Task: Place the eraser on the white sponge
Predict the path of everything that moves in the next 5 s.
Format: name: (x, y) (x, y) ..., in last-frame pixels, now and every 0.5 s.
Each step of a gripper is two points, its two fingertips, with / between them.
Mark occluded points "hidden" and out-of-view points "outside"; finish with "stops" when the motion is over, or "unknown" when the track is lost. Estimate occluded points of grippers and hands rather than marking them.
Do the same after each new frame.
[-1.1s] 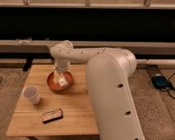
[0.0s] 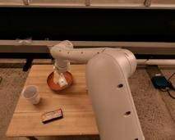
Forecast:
black eraser with orange label: (52, 116) (52, 116) (52, 116) (52, 116) (52, 116) (52, 116) (53, 113) (53, 111) (55, 108) (65, 89) (76, 81)
robot's right gripper: (67, 73)/(56, 84) (67, 73)/(56, 84) (67, 73)/(56, 85) (58, 80)/(50, 96) (50, 98)/(45, 117) (55, 107)/(52, 125) (56, 109)/(55, 121) (56, 114)/(56, 115) (58, 109)/(58, 110) (67, 90)/(67, 91) (80, 81)/(79, 82)

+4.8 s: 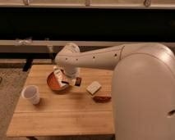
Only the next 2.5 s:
black eraser with orange label: (72, 80) (82, 81) (86, 83) (88, 84) (91, 86) (92, 87)
robot's right gripper: (75, 82)/(74, 83) (85, 83)/(84, 84) (88, 84)/(87, 85) (96, 83)/(88, 90) (99, 81)/(87, 92) (99, 81)/(87, 92)

